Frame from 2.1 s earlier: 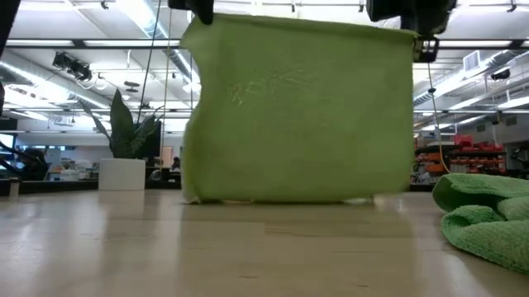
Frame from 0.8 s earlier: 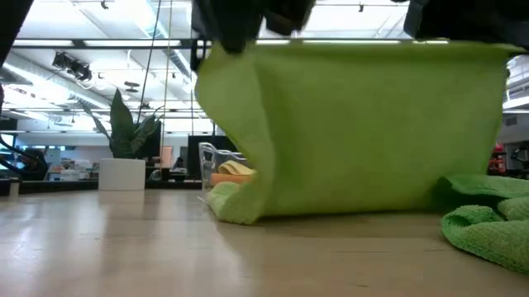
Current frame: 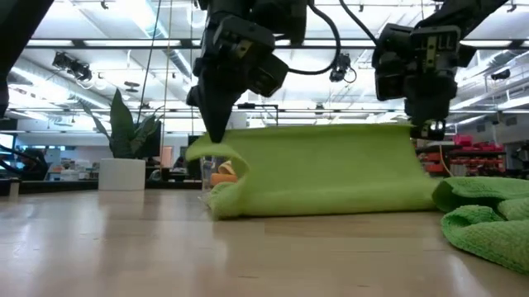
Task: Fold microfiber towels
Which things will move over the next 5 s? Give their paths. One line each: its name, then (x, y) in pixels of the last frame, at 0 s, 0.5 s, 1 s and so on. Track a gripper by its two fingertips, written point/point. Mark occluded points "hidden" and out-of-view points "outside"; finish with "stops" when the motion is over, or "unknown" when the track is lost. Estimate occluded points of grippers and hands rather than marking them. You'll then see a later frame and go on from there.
lime green microfiber towel: (321, 177) (314, 177) (311, 181) (306, 171) (301, 143) (295, 115) (298, 108) (366, 137) (395, 140) (387, 120) (383, 116)
robot's left gripper: (206, 141)/(206, 140) (212, 134)/(212, 134) (220, 148)/(220, 148) (213, 120)/(213, 120) (229, 66)/(229, 66) (237, 33)/(237, 33) (234, 17)/(234, 17) (223, 15)/(227, 10) (269, 89)/(275, 85) (303, 105)/(311, 97) (318, 96)/(327, 85)
robot's right gripper: (419, 129)/(419, 129) (408, 141)/(408, 141) (403, 171)/(403, 171) (382, 134)/(382, 134) (379, 93)/(379, 93) (386, 67)/(386, 67) (384, 57)/(384, 57) (385, 62)/(385, 62) (373, 32)/(373, 32) (376, 11)/(376, 11) (374, 7)/(374, 7)

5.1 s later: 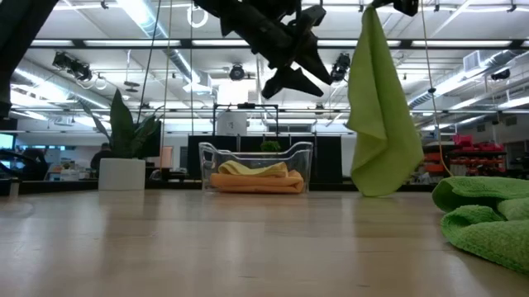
lime green microfiber towel: (382, 116) (377, 116) (378, 115) (377, 114) (374, 112) (373, 111) (372, 111) (358, 110) (330, 104) (311, 105) (292, 103)
robot's left gripper: (323, 94)/(332, 82) (333, 109)/(342, 98) (343, 117)/(352, 106) (341, 121)/(350, 111) (339, 124)/(348, 115) (345, 130)/(352, 124) (347, 124)/(347, 124) (301, 87)/(301, 87) (256, 26)/(256, 26) (229, 47)/(229, 47) (212, 47)/(212, 47)
robot's right gripper: (373, 6)/(373, 6) (372, 5)/(372, 5) (371, 5)/(371, 5) (370, 5)/(370, 5) (368, 1)/(368, 1) (368, 1)/(368, 1) (369, 2)/(369, 2) (384, 10)/(384, 10) (402, 0)/(402, 0) (374, 23)/(374, 23) (379, 24)/(379, 24)

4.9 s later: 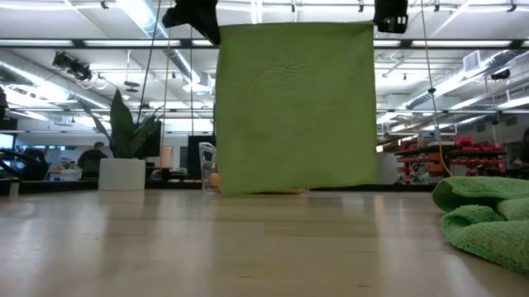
lime green microfiber towel: (296, 106) (274, 87) (288, 95) (293, 100) (291, 106) (290, 126) (308, 144) (311, 152) (304, 165) (295, 179) (297, 189)
robot's left gripper: (215, 47)/(216, 47) (210, 22)/(210, 22) (213, 29)/(213, 29) (214, 29)/(214, 29) (214, 35)/(214, 35) (184, 61)/(184, 61) (165, 91)/(165, 91) (132, 99)/(132, 99) (163, 127)/(163, 127) (191, 150)/(190, 150) (190, 175)/(190, 175)
robot's right gripper: (378, 25)/(378, 25) (373, 28)/(373, 28) (383, 28)/(383, 28) (384, 28)/(384, 28) (383, 31)/(383, 31) (407, 48)/(407, 48) (461, 80)/(461, 80) (502, 92)/(502, 92) (447, 109)/(447, 109) (391, 144)/(391, 144) (384, 176)/(384, 177)

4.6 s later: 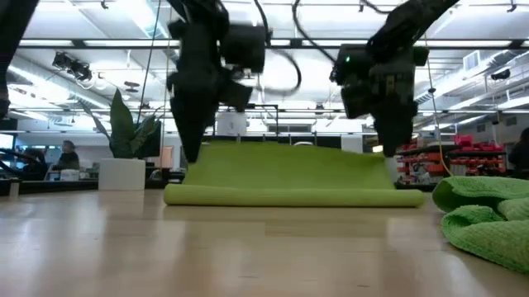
lime green microfiber towel: (293, 181) (298, 190) (299, 194) stops
robot's left gripper: (190, 162)/(190, 162) (191, 176)/(191, 175) (187, 170)/(188, 169) (189, 121)/(193, 118) (182, 156)/(189, 154) (184, 184)/(194, 180) (179, 190)/(190, 186) (181, 190)/(195, 184) (179, 189)/(196, 181) (180, 188)/(198, 180) (182, 202)/(201, 194)
robot's right gripper: (390, 155)/(390, 155) (381, 179)/(381, 180) (372, 178)/(376, 182) (391, 121)/(394, 133) (403, 140)/(408, 152) (392, 156)/(399, 168) (395, 166)/(403, 177) (393, 181)/(400, 191) (385, 174)/(392, 184) (388, 193)/(392, 199) (376, 188)/(380, 194)

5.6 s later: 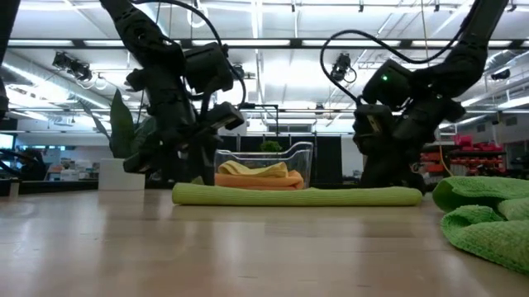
lime green microfiber towel: (297, 195) (297, 193) (306, 185) (315, 177) (326, 177) (338, 180) (347, 183) (349, 185) (356, 184) (360, 186) (367, 186)
robot's left gripper: (197, 201)/(213, 192) (222, 191)/(224, 189) (259, 157)/(259, 156) (280, 132)/(280, 132) (299, 121)/(300, 120) (333, 133)/(334, 133) (343, 152)/(344, 152) (341, 162)/(342, 162) (345, 156)/(346, 156) (351, 159)/(352, 159) (371, 139)/(373, 137)
robot's right gripper: (361, 194)/(362, 195) (358, 202)/(359, 203) (366, 207)/(366, 208) (366, 208)/(366, 208) (366, 208)/(366, 208) (366, 209)/(366, 209) (366, 209)/(366, 209) (365, 203)/(365, 204) (380, 179)/(380, 179) (396, 197)/(396, 197) (391, 194)/(391, 194)

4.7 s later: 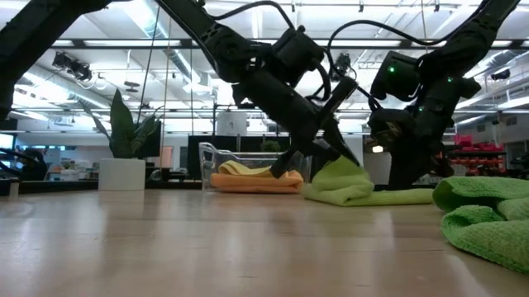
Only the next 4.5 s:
lime green microfiber towel: (362, 188) (370, 184) (372, 182) (373, 188) (374, 189) (374, 189) (374, 189) (374, 189) (374, 189) (382, 192)
robot's left gripper: (358, 166)/(358, 165) (371, 154)/(372, 153) (370, 148)/(378, 139) (367, 145)/(380, 131) (314, 151)/(324, 145) (315, 161)/(322, 158) (271, 173)/(274, 173) (236, 169)/(236, 169) (230, 156)/(231, 156) (231, 155)/(232, 155)
robot's right gripper: (392, 195)/(392, 195) (392, 194)/(392, 195) (397, 197)/(397, 197) (397, 191)/(398, 192) (399, 155)/(399, 155) (373, 142)/(373, 142) (363, 160)/(363, 160) (358, 151)/(358, 151) (344, 161)/(344, 161) (407, 166)/(407, 166)

